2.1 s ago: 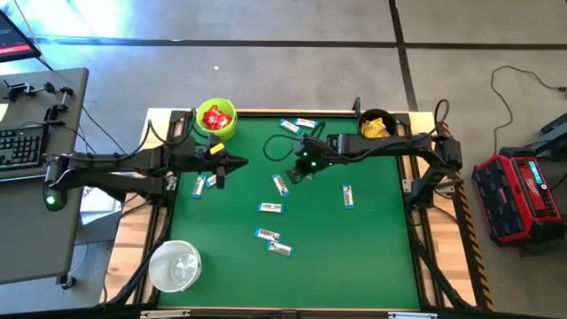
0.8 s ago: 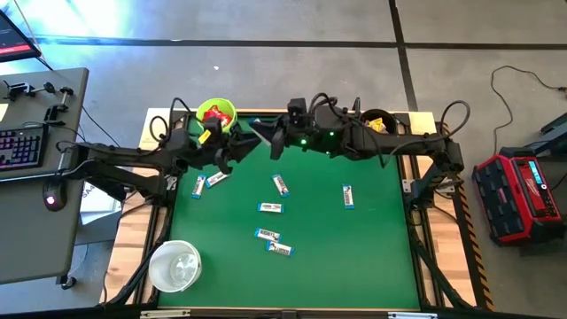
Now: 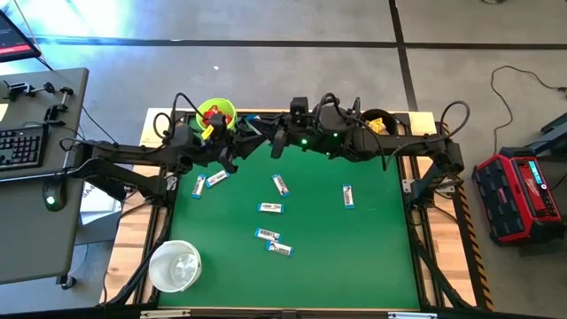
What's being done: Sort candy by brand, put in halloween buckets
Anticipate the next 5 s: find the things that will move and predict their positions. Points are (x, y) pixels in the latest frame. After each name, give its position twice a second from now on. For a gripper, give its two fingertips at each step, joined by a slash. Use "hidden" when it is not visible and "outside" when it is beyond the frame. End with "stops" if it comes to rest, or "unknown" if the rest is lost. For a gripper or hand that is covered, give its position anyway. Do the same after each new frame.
white and blue Hershey's bar: (258, 128) (260, 130) (267, 152) (249, 184) (211, 223) (177, 255) hidden hidden hidden hidden (183, 270)
robot's left gripper: (269, 132)/(268, 136) (269, 134)/(269, 135) (274, 153)/(274, 154) (252, 184)/(252, 184) (216, 223)/(216, 224) (179, 254)/(179, 255) (170, 267)/(170, 268) (175, 266)/(176, 267) (177, 262)/(178, 268) (174, 253)/(175, 260) (195, 208)/(198, 214)
robot's right gripper: (253, 119)/(253, 119) (251, 128)/(255, 122) (275, 112)/(279, 105) (284, 130)/(284, 129) (283, 142)/(283, 142) (287, 142)/(287, 142) (288, 139)/(288, 139) (288, 138)/(288, 138) (288, 138)/(288, 138) (286, 137)/(286, 137) (280, 148)/(280, 148)

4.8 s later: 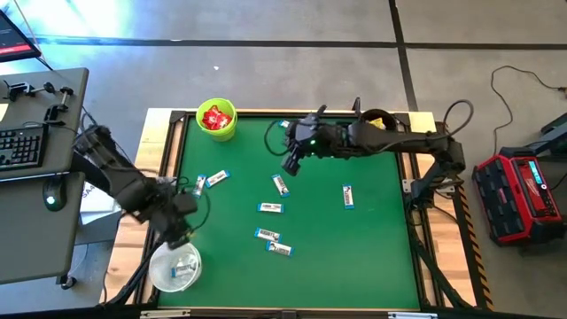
white and blue Hershey's bar: (217, 178) (217, 178) (217, 178) (217, 178) (217, 178) (217, 177) (217, 175) (217, 181) (204, 200) (185, 237) (180, 260)
robot's left gripper: (183, 219)/(185, 226) (206, 201)/(206, 202) (207, 184)/(209, 186) (206, 175)/(212, 186) (208, 178)/(213, 187) (210, 179)/(213, 183) (211, 178)/(213, 182) (212, 183)/(213, 188) (195, 197)/(195, 202) (169, 230)/(168, 236) (160, 259)/(159, 266)
robot's right gripper: (283, 142)/(283, 142) (287, 155)/(287, 155) (295, 161)/(295, 161) stops

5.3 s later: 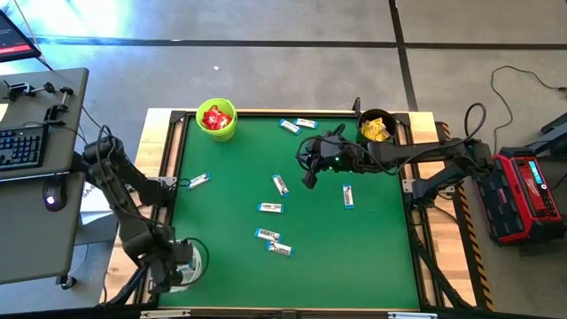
robot's left gripper: (167, 263)/(166, 270) (177, 257)/(177, 263) (177, 258)/(176, 265) (178, 267)/(175, 277) (177, 270)/(176, 277) (207, 227)/(208, 229) (246, 194)/(246, 194) (273, 161)/(273, 161) (281, 130)/(281, 132) (280, 119)/(282, 127) (281, 120)/(282, 127)
robot's right gripper: (296, 156)/(296, 156) (296, 157)/(296, 157) (296, 157)/(296, 157) (296, 157)/(296, 157) (296, 157)/(296, 157) (297, 157)/(297, 157) (302, 154)/(302, 154) (319, 164)/(319, 164) stops

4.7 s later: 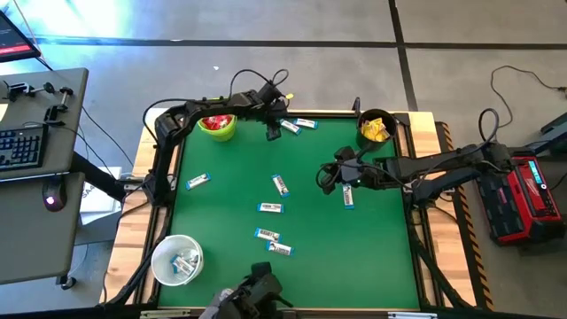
white and blue Hershey's bar: (290, 127) (290, 127) (293, 128) (291, 127) (291, 127) (291, 127) (291, 126) (290, 126) (289, 127) (275, 144) (274, 143)
robot's left gripper: (280, 119)/(281, 126) (279, 121)/(280, 129) (281, 125)/(281, 127) (280, 123)/(280, 123) (283, 124)/(283, 125) (284, 123)/(285, 130) (284, 126)/(285, 129) (284, 127)/(284, 127) (284, 128)/(284, 128) (282, 136)/(282, 136) (275, 138)/(274, 146)

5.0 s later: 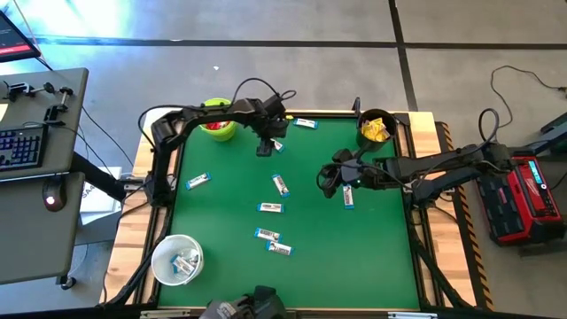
white and blue Hershey's bar: (274, 143) (275, 142) (275, 142) (273, 142) (271, 143) (272, 146) (274, 152) (276, 157) (276, 157) (275, 156) (262, 160)
robot's left gripper: (275, 138)/(274, 146) (275, 136)/(273, 147) (275, 139)/(273, 146) (274, 139)/(273, 144) (269, 144)/(268, 149) (276, 146)/(276, 150) (275, 155)/(275, 157) (268, 154)/(272, 164) (265, 157)/(270, 165) (265, 162)/(265, 163) (262, 159)/(262, 159)

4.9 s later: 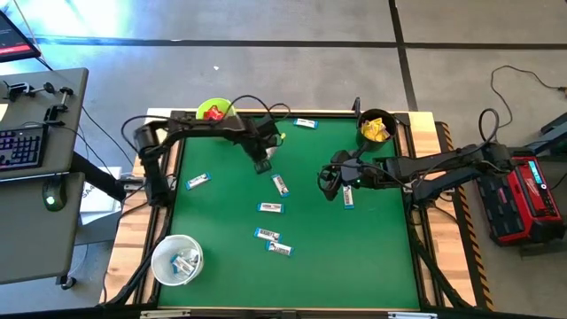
white and blue Hershey's bar: (267, 155) (244, 181) (221, 207) (180, 239) (176, 259) (181, 260) (184, 257) stops
robot's left gripper: (263, 159)/(263, 159) (254, 172)/(254, 172) (214, 213)/(214, 213) (169, 245)/(169, 245) (160, 260)/(160, 260) (170, 257)/(170, 257) (171, 257)/(170, 265) (196, 244)/(196, 246) (248, 212)/(248, 214) (271, 205)/(270, 214) (275, 204)/(274, 212)
robot's right gripper: (318, 173)/(322, 168) (318, 171)/(322, 165) (318, 172)/(322, 166) (317, 171)/(321, 166) (317, 169)/(322, 165) (316, 168)/(321, 164) (316, 169)/(321, 165) (318, 177)/(318, 177) (320, 192)/(320, 192) stops

